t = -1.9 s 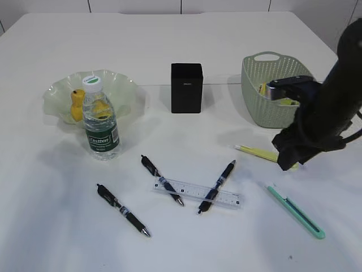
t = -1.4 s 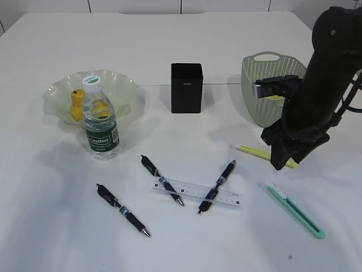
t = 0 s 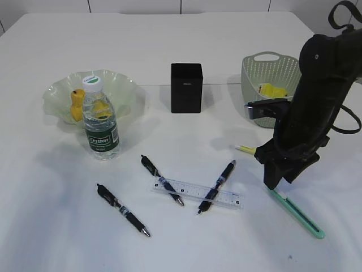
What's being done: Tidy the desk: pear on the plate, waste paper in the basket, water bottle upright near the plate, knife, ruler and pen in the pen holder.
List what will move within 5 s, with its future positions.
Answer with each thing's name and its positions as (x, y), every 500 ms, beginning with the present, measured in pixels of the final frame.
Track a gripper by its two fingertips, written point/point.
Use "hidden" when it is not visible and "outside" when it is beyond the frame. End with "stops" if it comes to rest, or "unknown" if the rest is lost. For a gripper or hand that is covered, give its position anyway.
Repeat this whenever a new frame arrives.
robot's right gripper: (270, 185)/(285, 180) (268, 182)/(283, 176) (268, 182)/(283, 176) (266, 177)/(281, 171) (265, 183)/(280, 177) (266, 189)/(281, 183) (273, 195)/(288, 188) (278, 194)/(293, 187) (278, 194)/(293, 187) (281, 193)/(291, 188) (278, 190)/(284, 187)

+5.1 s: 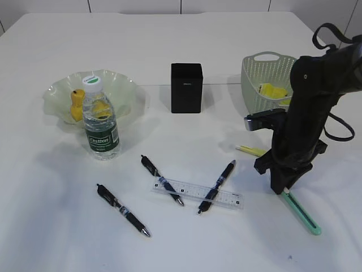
green utility knife: (298, 208) (292, 209) (273, 172) (253, 132) (236, 101) (226, 85) (215, 71) (202, 51) (197, 38) (192, 40) (190, 58)
robot's right gripper: (278, 190)/(283, 187) (272, 189)/(278, 188) (257, 155)/(263, 153) (241, 107)/(246, 107) (226, 78)/(232, 77) (220, 65)/(226, 65) (210, 50)/(215, 49) (200, 31)/(206, 30) (193, 15)/(199, 14) (188, 23)/(193, 22) (187, 38)/(192, 38)

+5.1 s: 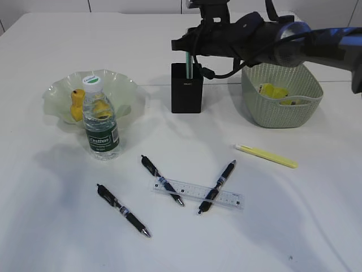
green utility knife: (189, 63) (189, 66) (189, 68) (189, 69) (190, 72) (191, 77) (191, 80) stops
robot's right gripper: (186, 41)/(191, 40) (186, 43)/(191, 42) (186, 48)/(191, 47) (186, 48)/(192, 46) (186, 47)/(193, 46) (183, 49)/(192, 48) (184, 49)/(193, 48) (191, 52)/(200, 51) (197, 61)/(206, 59) (220, 71)/(229, 67) (247, 98)/(256, 93)

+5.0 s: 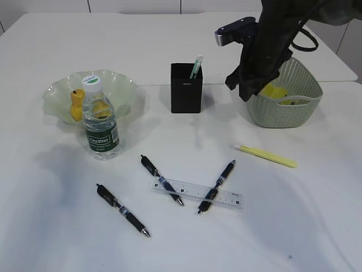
robot's right gripper: (245, 96)/(254, 91) (257, 104)/(263, 97) (248, 107)/(254, 100) (252, 125)/(256, 118) (255, 130)/(258, 122) (251, 140)/(253, 132) (250, 149)/(253, 141) (251, 146)/(254, 139) (248, 147)/(251, 140) (248, 156)/(251, 149) (249, 156)/(252, 149)

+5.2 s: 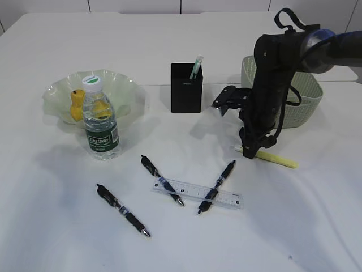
yellow utility knife: (266, 156) (266, 156) (266, 156) (263, 151) (257, 142) (241, 121) (223, 98) (206, 74) (190, 49) (192, 28) (189, 32)
robot's right gripper: (249, 155)/(252, 148) (248, 154)/(251, 147) (249, 153)/(250, 149) (251, 156)/(253, 152) (241, 136)/(244, 133) (226, 111)/(230, 109) (210, 86)/(214, 84) (201, 59)/(206, 57) (183, 36)/(189, 34) (187, 12)/(193, 10) (184, 17)/(190, 16)

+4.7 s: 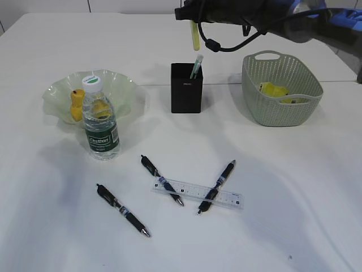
yellow utility knife: (193, 22) (187, 37) (187, 44) (187, 53) (187, 61) (187, 62) (186, 65) (186, 69) (188, 80) (190, 86) (191, 87)
robot's right gripper: (188, 7)/(194, 6) (183, 23)/(189, 21) (183, 33)/(189, 31) (183, 40)/(189, 38) (183, 46)/(188, 44) (183, 46)/(189, 44) (183, 51)/(188, 50) (182, 52)/(188, 50) (179, 54)/(188, 52) (176, 52)/(186, 50) (170, 48)/(180, 46)

